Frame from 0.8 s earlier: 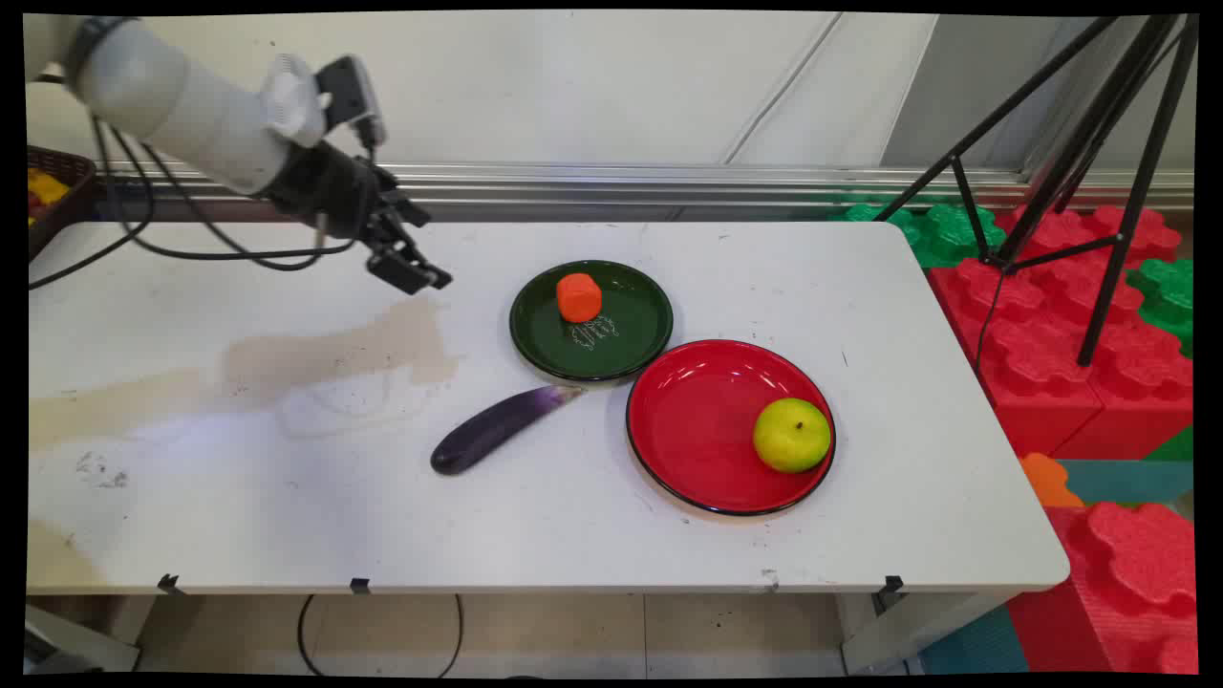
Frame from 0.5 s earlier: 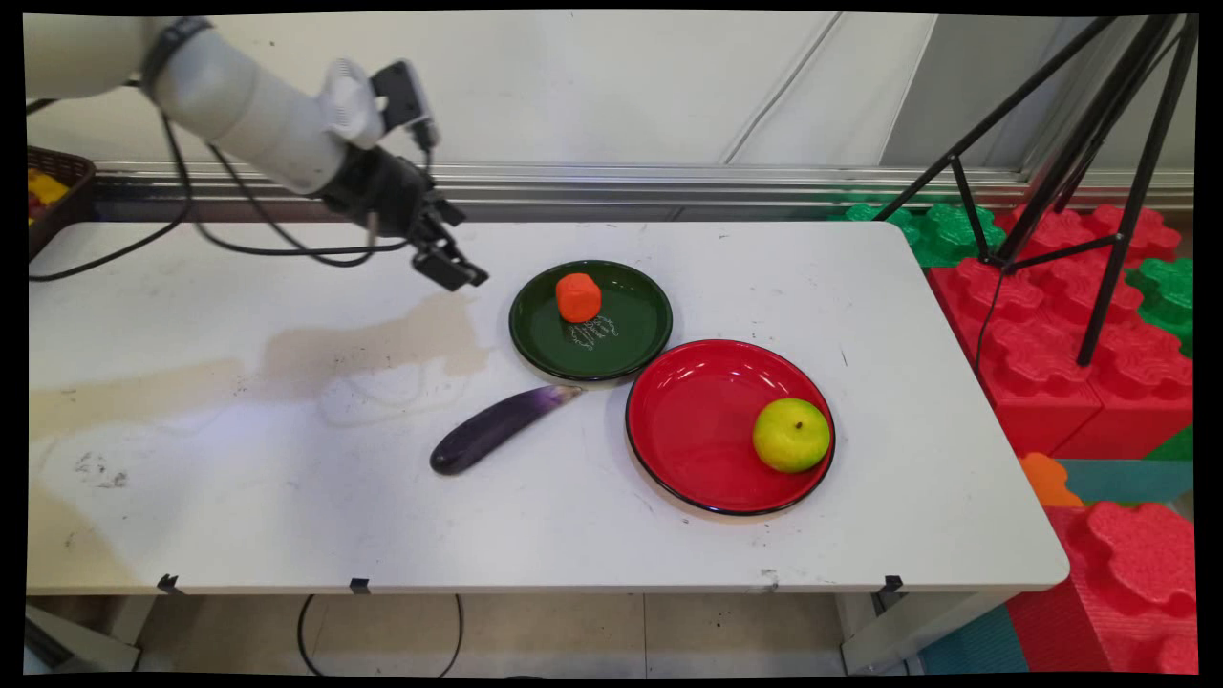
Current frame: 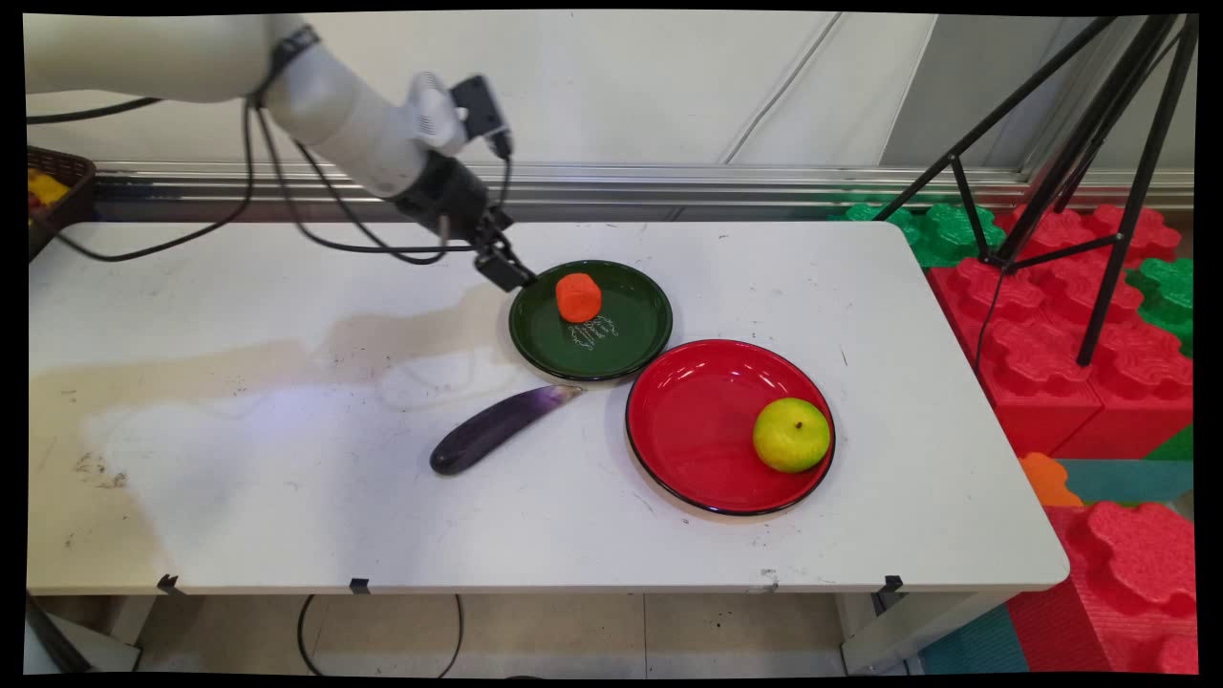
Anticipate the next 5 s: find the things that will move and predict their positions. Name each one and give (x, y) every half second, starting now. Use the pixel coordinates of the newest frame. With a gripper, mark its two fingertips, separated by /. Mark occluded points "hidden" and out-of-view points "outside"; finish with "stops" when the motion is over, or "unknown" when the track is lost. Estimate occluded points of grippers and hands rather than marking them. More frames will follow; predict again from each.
orange carrot piece: (579, 298) (579, 298) (579, 298) (579, 300) (576, 295) (558, 271) (520, 268) (475, 277) (458, 302) (451, 329) (459, 349)
robot gripper: (529, 281)/(508, 222) (563, 291)/(543, 237) (585, 304)/(569, 258) (589, 308)/(576, 274) (586, 304)/(575, 274) (568, 281)/(558, 248) (531, 280)/(524, 243) (487, 292)/(484, 252) (468, 317)/(470, 278) (460, 344)/(466, 307) (469, 366)/(473, 329)

